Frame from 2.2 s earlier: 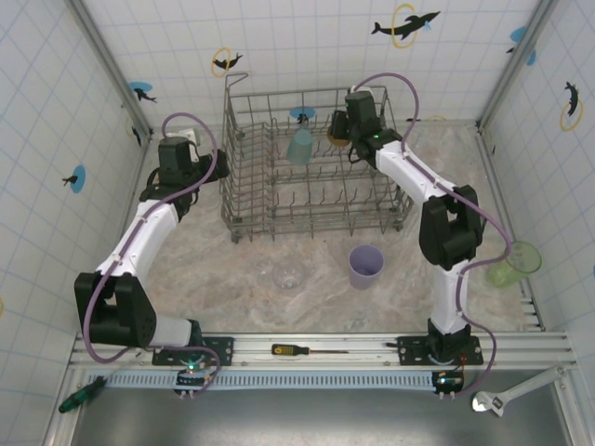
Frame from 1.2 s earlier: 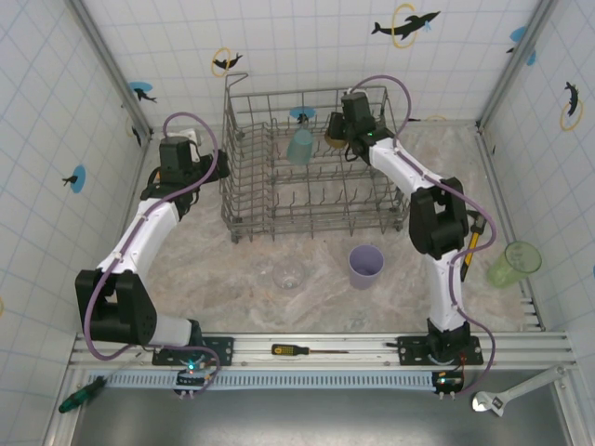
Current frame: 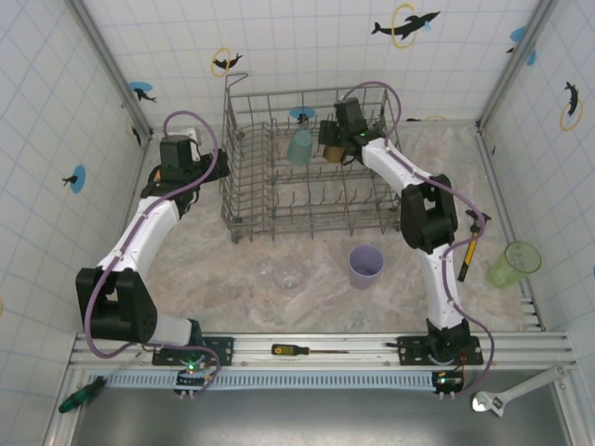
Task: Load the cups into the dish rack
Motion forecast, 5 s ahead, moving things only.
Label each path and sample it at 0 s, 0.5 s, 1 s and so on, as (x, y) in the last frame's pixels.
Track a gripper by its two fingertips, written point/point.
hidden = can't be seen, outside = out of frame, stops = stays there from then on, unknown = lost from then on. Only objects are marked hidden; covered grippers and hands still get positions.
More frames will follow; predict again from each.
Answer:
robot's left gripper: (193, 164)/(224, 156) (193, 165)/(224, 156) (190, 167)/(221, 157) (175, 167)/(202, 152) (172, 179)/(198, 161) (177, 192)/(199, 170) (182, 203)/(202, 179) (184, 207)/(202, 183) (184, 209)/(202, 187) (188, 208)/(199, 194) (193, 202)/(193, 202)
robot's right gripper: (323, 130)/(350, 132) (326, 122)/(358, 125) (321, 143)/(354, 144) (324, 150)/(358, 151) (331, 165)/(363, 166) (338, 170)/(369, 172) (342, 170)/(373, 173) (343, 169)/(373, 173) (352, 173)/(382, 178) (356, 166)/(385, 172) (355, 166)/(384, 172)

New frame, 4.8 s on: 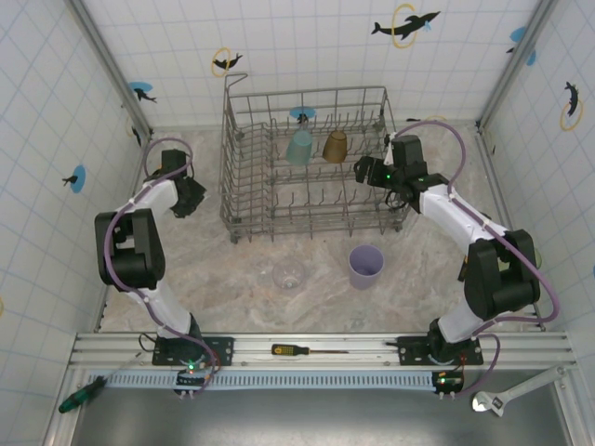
clear plastic cup: (189, 204) (187, 202) (189, 186) (193, 166) (200, 141) (214, 122) (244, 107) (274, 111) (304, 117) (316, 123) (324, 127)
robot's left gripper: (193, 204)/(197, 200) (189, 201)/(190, 201) (189, 185)/(189, 185) (191, 176)/(192, 175) (193, 151)/(193, 150) (204, 138)/(204, 137) (237, 119)/(237, 119) (273, 123)/(273, 123) (296, 127)/(296, 127) (310, 132)/(311, 132) (320, 137)/(320, 136)
robot's right gripper: (356, 166)/(385, 172) (352, 167)/(381, 173) (353, 155)/(383, 162) (350, 153)/(378, 161) (345, 155)/(371, 164) (343, 154)/(367, 163) (346, 151)/(365, 163) (342, 139)/(356, 151) (335, 130)/(345, 144) (334, 116)/(341, 136) (336, 116)/(335, 138)

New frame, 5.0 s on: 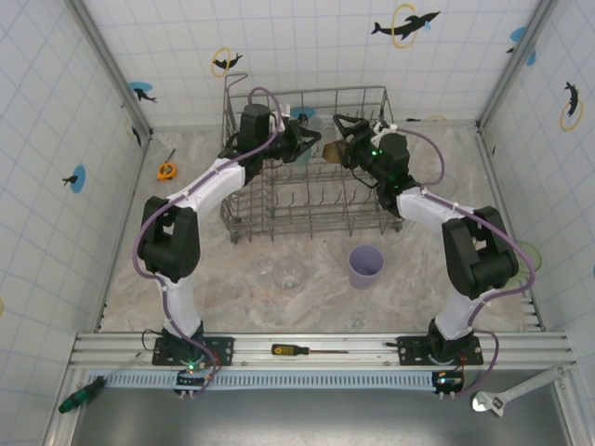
clear plastic cup: (324, 127) (324, 127) (340, 127) (359, 138) hidden hidden hidden hidden hidden hidden (371, 142)
robot's left gripper: (320, 137)/(320, 136) (321, 137)/(321, 137) (317, 143)/(325, 134) (270, 125)/(290, 111) (217, 142)/(246, 131) (190, 161)/(224, 152) stops
robot's right gripper: (336, 116)/(335, 137) (332, 114)/(328, 133) (342, 112)/(339, 130) (363, 121)/(371, 136) (370, 123)/(385, 134) (364, 114)/(384, 120) (362, 118)/(383, 121) (366, 120)/(387, 123) (362, 124)/(382, 126) (356, 123)/(384, 129) (355, 111)/(386, 118)

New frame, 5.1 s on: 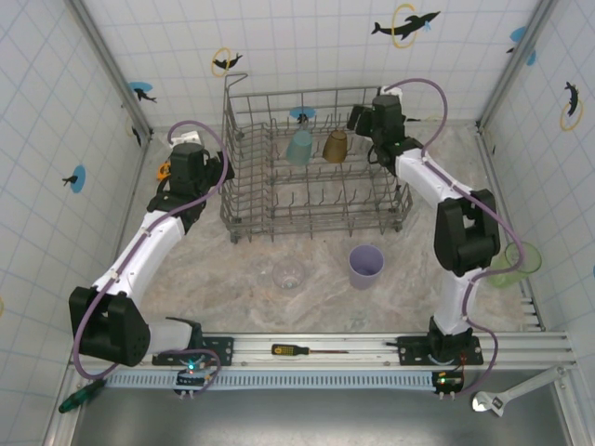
purple cup: (365, 267) (365, 267) (365, 267) (365, 267) (365, 267) (365, 267) (365, 267) (367, 265) (383, 255) (416, 229) (429, 198)
robot's right gripper: (356, 108)/(387, 116) (363, 117)/(396, 125) (362, 153)/(397, 157) (353, 189)/(389, 191) (352, 212)/(379, 214) (339, 238)/(359, 240) (347, 260)/(364, 262) (351, 262)/(360, 263) (369, 255)/(371, 256) (403, 230)/(405, 231) (417, 176)/(419, 176)

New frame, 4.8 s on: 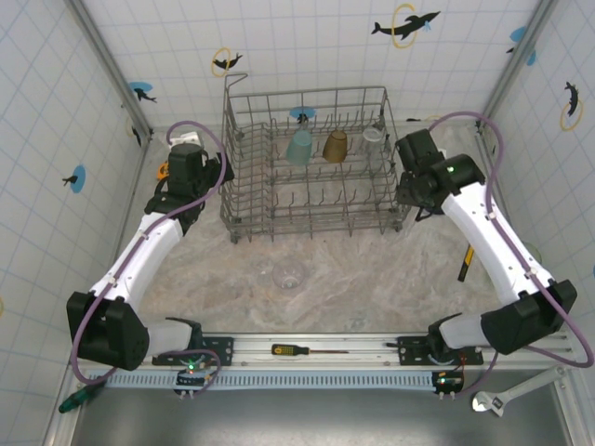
purple cup: (429, 198) hidden hidden hidden (306, 137) (300, 135) (293, 133) (287, 133) (287, 139) (280, 140) (268, 138)
robot's left gripper: (192, 165)/(225, 156) (191, 162)/(225, 153) (201, 132)/(233, 120) (232, 135)/(256, 117) (256, 130)/(272, 108) (265, 134)/(277, 110) (271, 138)/(277, 118) (271, 132)/(275, 115) (272, 139)/(277, 124) (255, 136)/(266, 123) (236, 129)/(253, 119)
robot's right gripper: (418, 195)/(420, 195) (405, 154)/(406, 154) (357, 152)/(358, 152) (325, 145)/(325, 145) (315, 131)/(315, 132) (306, 124)/(306, 124) (298, 129)/(298, 129) (296, 127)/(296, 127) (290, 134)/(297, 143) (301, 161)/(320, 168) (317, 173)/(340, 177)

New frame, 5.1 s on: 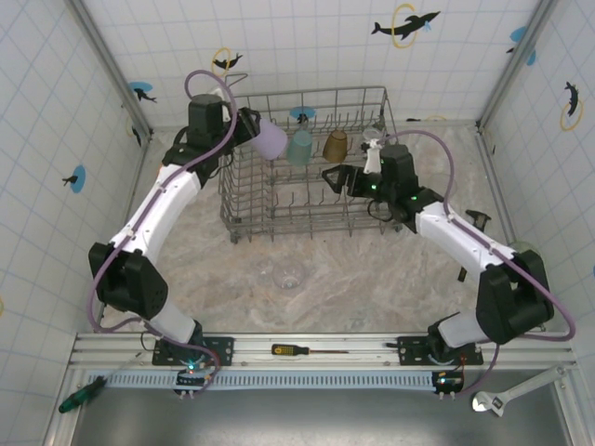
purple cup: (266, 138) (271, 147) (279, 157) (282, 164) (285, 172) (286, 176) stops
robot's left gripper: (239, 125)/(258, 116) (249, 130)/(270, 124) (259, 138)/(281, 134) (263, 141)/(284, 137) (270, 152)/(291, 149) (268, 158)/(292, 153) (271, 162)/(300, 155) (269, 148)/(299, 139) (270, 136)/(302, 131) (267, 145)/(299, 147) (258, 160)/(290, 165)
robot's right gripper: (324, 173)/(348, 177) (349, 180)/(375, 183) (356, 194)/(382, 195) (357, 192)/(383, 194) (357, 195)/(383, 198) (356, 192)/(380, 195) (358, 190)/(382, 194) (360, 191)/(384, 197) (372, 186)/(400, 195) (398, 169)/(430, 183) (444, 174)/(477, 196)

